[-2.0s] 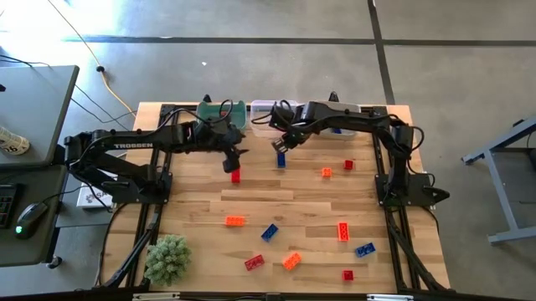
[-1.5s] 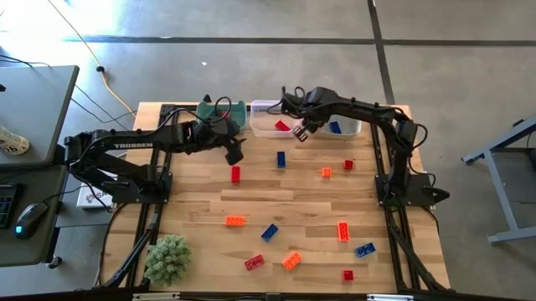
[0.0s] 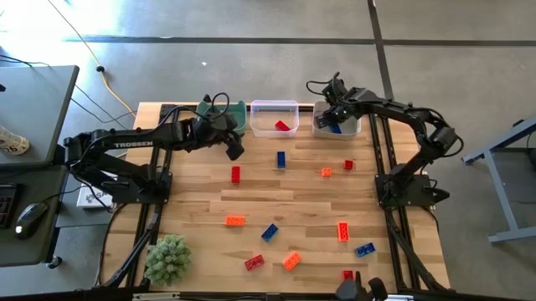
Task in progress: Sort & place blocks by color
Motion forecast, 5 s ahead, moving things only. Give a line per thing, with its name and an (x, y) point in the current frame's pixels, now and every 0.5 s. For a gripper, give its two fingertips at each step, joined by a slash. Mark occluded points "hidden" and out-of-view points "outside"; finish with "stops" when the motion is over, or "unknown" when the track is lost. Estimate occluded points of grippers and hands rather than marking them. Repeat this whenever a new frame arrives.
orange block: (234, 221) (234, 221) (234, 221) (234, 221) (234, 221) (234, 221) (234, 221) hidden hidden (243, 173) (232, 128)
robot's left gripper: (238, 123)/(244, 134) (240, 127)/(246, 138) (241, 132)/(247, 143) (239, 155)/(242, 167) (239, 182)/(239, 195) (235, 206)/(235, 219) (234, 214)/(233, 226) (233, 216)/(233, 226) (235, 214)/(234, 220) (240, 170)/(241, 176) (226, 128)/(229, 133)
robot's right gripper: (328, 121)/(331, 119) (326, 122)/(331, 121) (322, 123)/(331, 121) (314, 128)/(322, 127) (306, 140)/(314, 138) (305, 143)/(312, 140) (305, 143)/(312, 140) (305, 143)/(312, 140) (305, 143)/(312, 140) (305, 145)/(313, 142) (304, 152)/(312, 150)

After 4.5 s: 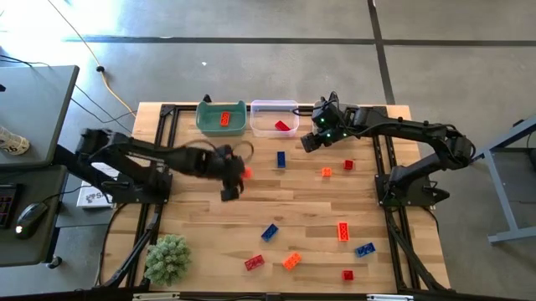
orange block: (243, 173) (232, 128) (221, 115) (224, 113) (210, 123) stops
robot's left gripper: (240, 170)/(241, 176) (226, 128)/(229, 133) (217, 114)/(220, 118) (219, 113)/(224, 118) (219, 110)/(224, 116) (219, 111)/(225, 117) (218, 104)/(224, 111) (217, 100)/(223, 107) stops
robot's right gripper: (305, 145)/(313, 142) (304, 152)/(312, 150) (309, 164)/(318, 162) (340, 165)/(350, 165) (344, 161)/(354, 161) (344, 158)/(357, 158) (342, 163)/(354, 163) (344, 162)/(355, 163) (344, 163)/(355, 165) (342, 165)/(348, 166) (319, 144)/(324, 145)

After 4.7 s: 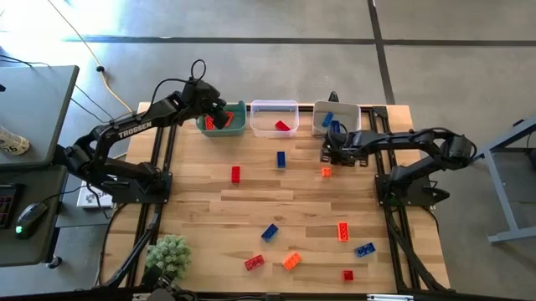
small red block: hidden hidden (301, 92) (285, 101) (280, 119) stops
robot's left gripper: (217, 99)/(224, 106) (217, 99)/(224, 106) (217, 100)/(224, 106) (221, 103)/(228, 108) (221, 103)/(228, 108) (222, 104)/(229, 108) (228, 110)/(234, 116) (237, 121)/(241, 128) (241, 127)/(245, 136) (243, 135)/(246, 144) (246, 145)/(249, 153)
robot's right gripper: (334, 161)/(340, 162) (312, 131)/(317, 132) (300, 98)/(304, 97) (279, 103)/(283, 101) (281, 120)/(285, 118) (281, 121)/(287, 117) (284, 120)/(291, 116) (292, 146)/(299, 142) (298, 190)/(305, 185) (317, 226)/(323, 217) (342, 248)/(344, 236)

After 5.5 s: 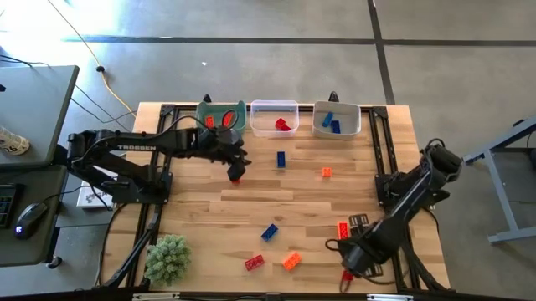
blue block: hidden hidden hidden hidden hidden hidden hidden (324, 198) (326, 162) (327, 127) (332, 110)
robot's right gripper: (362, 254)/(358, 242) (367, 259)/(362, 247) (368, 256)/(363, 245) (370, 255)/(365, 244) (366, 253)/(365, 247) (360, 256)/(362, 250) (341, 240)/(346, 237) (318, 206)/(322, 203) (304, 164)/(308, 161) (314, 133)/(319, 130) (332, 114)/(337, 112)

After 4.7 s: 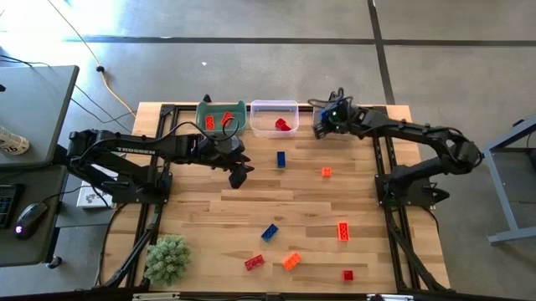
blue block: (327, 113) (336, 108) (332, 117) (333, 116) (335, 117) stops
robot's left gripper: (251, 161)/(254, 169) (250, 161)/(254, 169) (251, 166)/(254, 174) (251, 169)/(254, 177) (250, 166)/(253, 176) (250, 174)/(253, 185) (249, 182)/(251, 191) (248, 180)/(252, 190) stops
robot's right gripper: (322, 121)/(327, 119) (337, 115)/(341, 114) (335, 124)/(342, 121) (331, 123)/(340, 121) (318, 135)/(326, 133) (309, 162)/(316, 160) (314, 194)/(322, 194) (333, 212)/(342, 211) (341, 216)/(351, 213) (339, 226)/(349, 223) (339, 232)/(350, 229)

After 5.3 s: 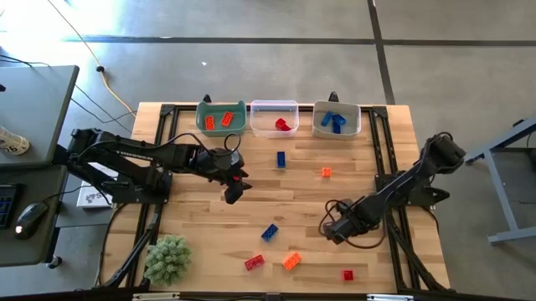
orange block: (343, 232) (343, 232) (343, 232) hidden hidden (277, 166) (271, 139) (271, 134) stops
robot's left gripper: (249, 177)/(252, 187) (249, 177)/(252, 187) (249, 172)/(252, 182) (249, 162)/(252, 173) (252, 155)/(253, 164) (257, 141)/(257, 148) (256, 123)/(258, 128) (262, 125)/(263, 128) (265, 125)/(266, 129) (270, 126)/(270, 129) (270, 125)/(270, 128)
robot's right gripper: (340, 234)/(350, 231) (338, 235)/(349, 232) (338, 238)/(344, 236) (311, 233)/(316, 233) (287, 200)/(291, 200) (269, 166)/(272, 165) (267, 142)/(269, 140) (269, 137)/(269, 134) stops

